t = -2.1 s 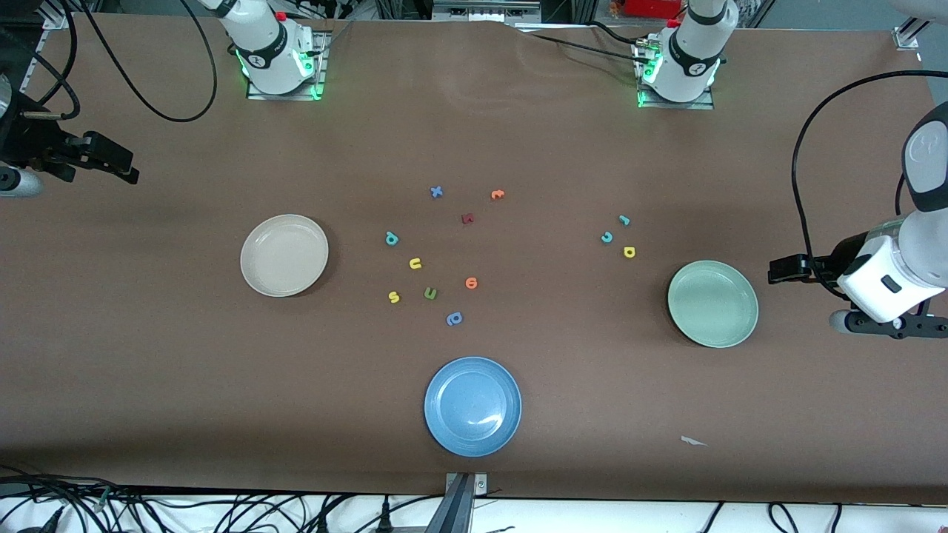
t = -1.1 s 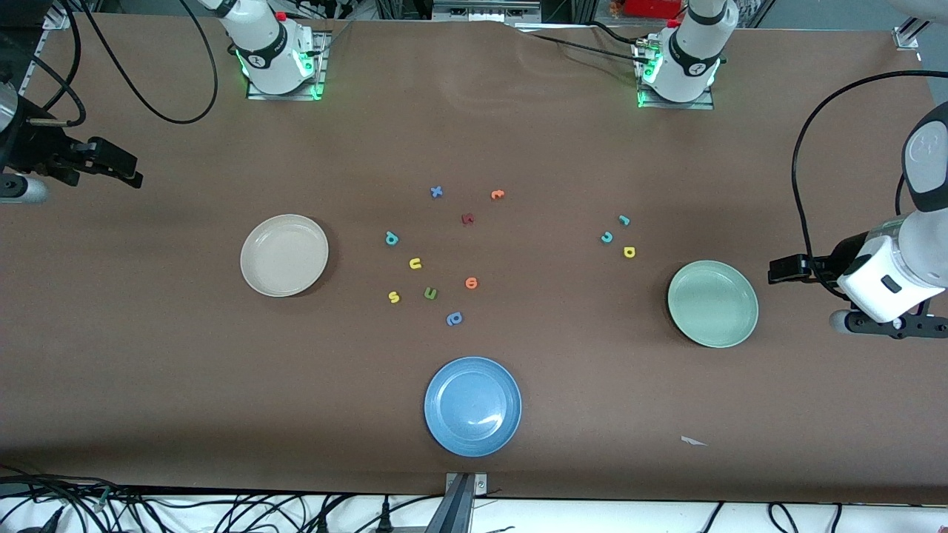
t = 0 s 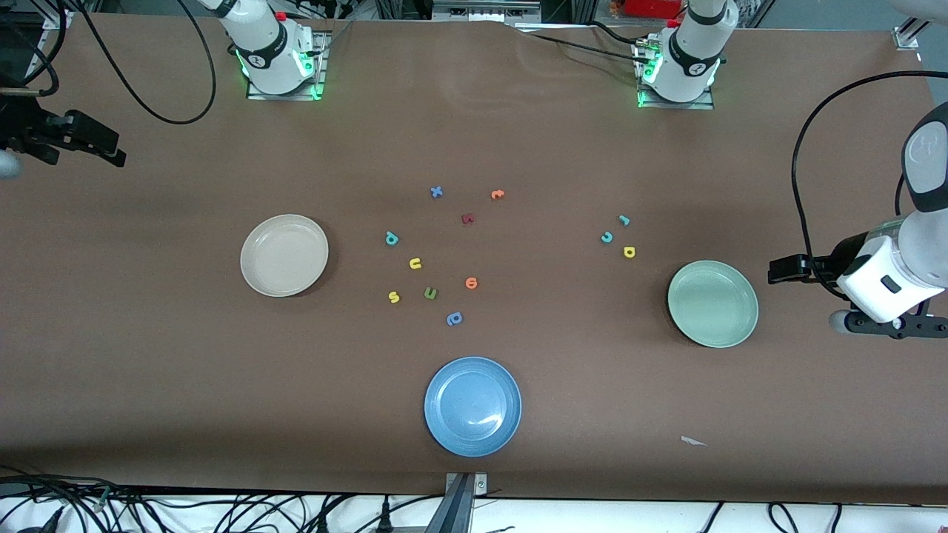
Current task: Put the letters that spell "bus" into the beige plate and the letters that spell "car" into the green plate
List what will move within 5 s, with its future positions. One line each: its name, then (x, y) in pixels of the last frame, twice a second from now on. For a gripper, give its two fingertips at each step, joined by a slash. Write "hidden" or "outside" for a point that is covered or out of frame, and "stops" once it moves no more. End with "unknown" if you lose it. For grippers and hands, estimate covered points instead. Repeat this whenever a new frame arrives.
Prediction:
robot's left gripper: (771, 277)/(826, 281) (773, 277)/(827, 281) (773, 277)/(828, 281) (770, 277)/(824, 280) (769, 277)/(823, 280) (769, 277)/(823, 281) (769, 277)/(823, 281) (769, 277)/(823, 281) (765, 277)/(819, 281) (727, 275)/(777, 279) (654, 271)/(699, 269)
robot's right gripper: (61, 160)/(122, 162) (68, 159)/(129, 160) (68, 158)/(129, 160) (68, 158)/(129, 159) (69, 158)/(129, 159) (68, 158)/(129, 159) (68, 158)/(129, 159) (70, 155)/(131, 156) (82, 146)/(141, 148) (162, 206)/(213, 203) (272, 277)/(317, 273)

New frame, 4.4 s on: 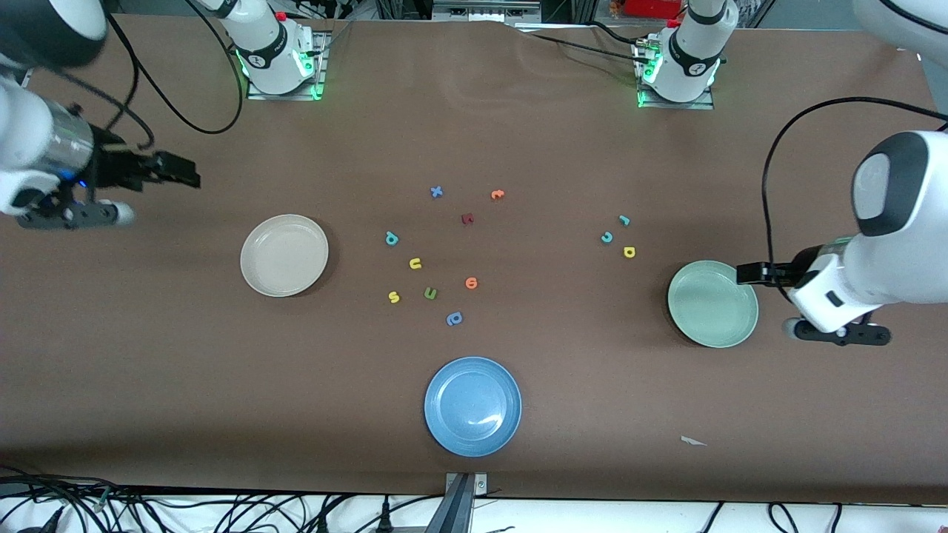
robot's left gripper: (740, 278)/(791, 282) (672, 269)/(719, 269) (629, 263)/(670, 261) (619, 256)/(654, 253) (616, 254)/(650, 250) (616, 251)/(644, 248) (617, 251)/(636, 249) (620, 251)/(631, 250) (626, 264)/(637, 262) (680, 280)/(691, 279) (711, 283)/(723, 283)
robot's right gripper: (143, 185)/(196, 182) (247, 263)/(294, 258) (344, 296)/(382, 297) (365, 303)/(394, 304) (374, 299)/(400, 300) (377, 299)/(399, 300) (383, 299)/(397, 299) (381, 302)/(392, 302) (293, 304)/(304, 304) (266, 277)/(277, 278) (262, 266)/(277, 269)

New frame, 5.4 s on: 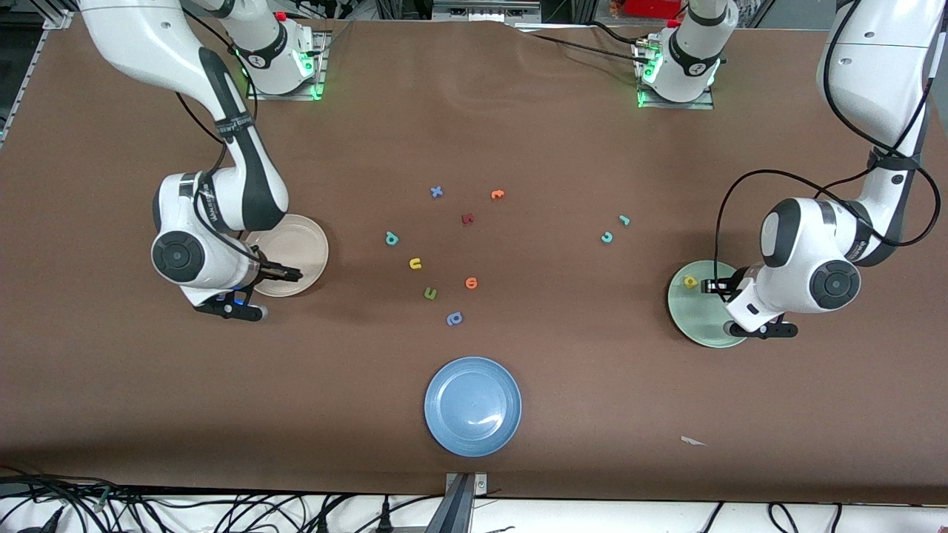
yellow letter u: (415, 264) (415, 264) hidden hidden hidden hidden hidden hidden hidden hidden (279, 238)
robot's left gripper: (706, 287)/(728, 288) (659, 286)/(697, 282) (607, 261)/(641, 257) (595, 237)/(625, 234) (592, 239)/(617, 235) (591, 240)/(614, 236) (594, 240)/(612, 236) (597, 240)/(607, 238) (601, 249)/(612, 247) (659, 276)/(671, 273) (729, 286)/(741, 285)
robot's right gripper: (252, 267)/(290, 274) (327, 263)/(365, 267) (389, 264)/(420, 263) (394, 269)/(422, 267) (401, 267)/(422, 266) (406, 266)/(422, 265) (407, 268)/(418, 268) (352, 275)/(364, 275) (280, 259)/(292, 260) (271, 238)/(283, 239) (262, 236)/(286, 239)

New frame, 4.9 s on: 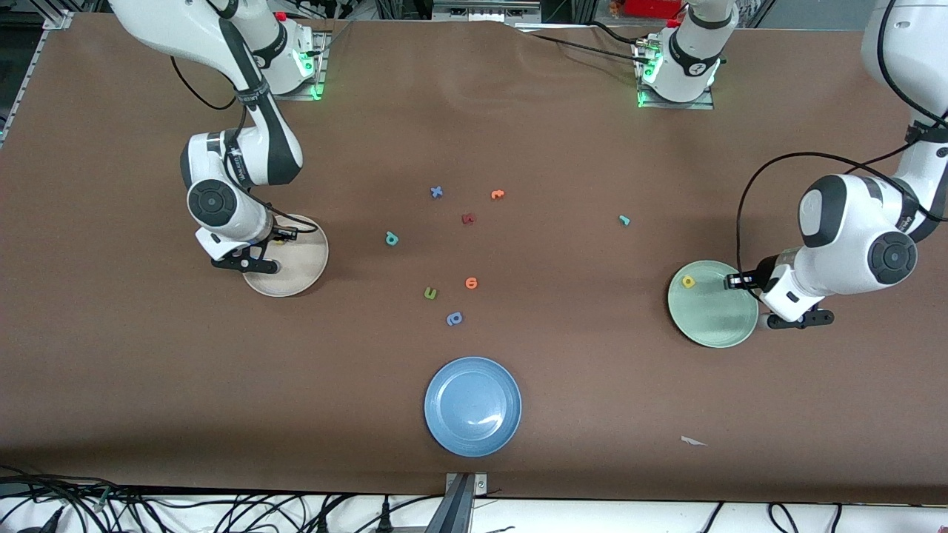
teal letter b: (391, 238) (391, 238) (391, 238) hidden hidden hidden hidden hidden hidden hidden (305, 262)
robot's left gripper: (725, 284)/(737, 283) (715, 292)/(739, 292) (674, 282)/(713, 277) (623, 245)/(660, 239) (610, 222)/(643, 218) (608, 223)/(639, 218) (609, 222)/(634, 218) (615, 222)/(629, 220) stops
robot's right gripper: (265, 236)/(282, 238) (286, 237)/(324, 244) (347, 228)/(379, 247) (376, 229)/(395, 247) (383, 232)/(400, 250) (387, 237)/(397, 247) (379, 241)/(389, 251) (314, 249)/(326, 258) (289, 252)/(303, 261) (278, 249)/(312, 271) (241, 249)/(283, 267)

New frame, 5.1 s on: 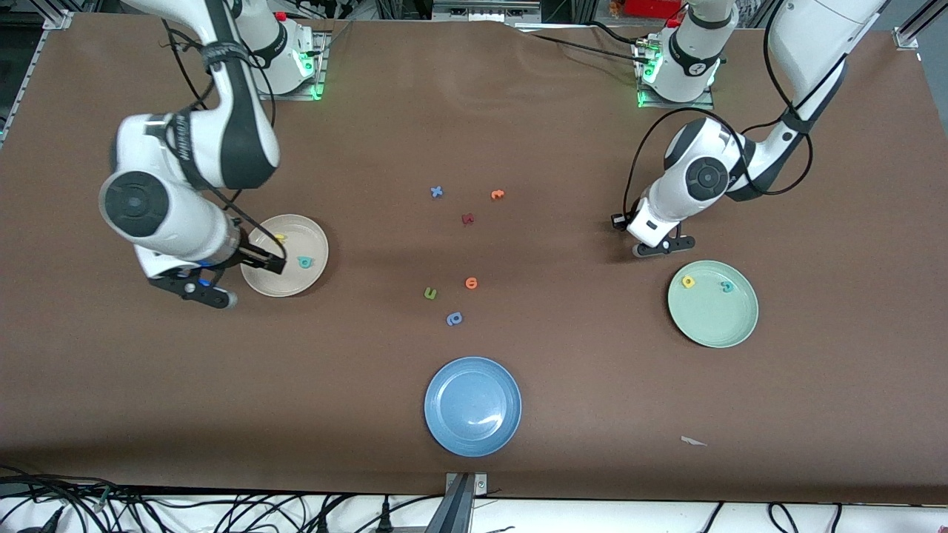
robot's left gripper: (622, 227)/(629, 226) (663, 259)/(670, 258) (720, 299)/(727, 298) (710, 305)/(719, 304) (721, 317)/(758, 311) (751, 286)/(803, 280) (761, 275)/(814, 268) (794, 276)/(845, 266) (796, 276)/(848, 267) (801, 268)/(852, 264) (800, 268)/(852, 263)
robot's right gripper: (226, 250)/(271, 266) (181, 241)/(234, 253) (140, 223)/(192, 229) (119, 195)/(175, 197) (97, 185)/(155, 188) (86, 187)/(144, 187) stops

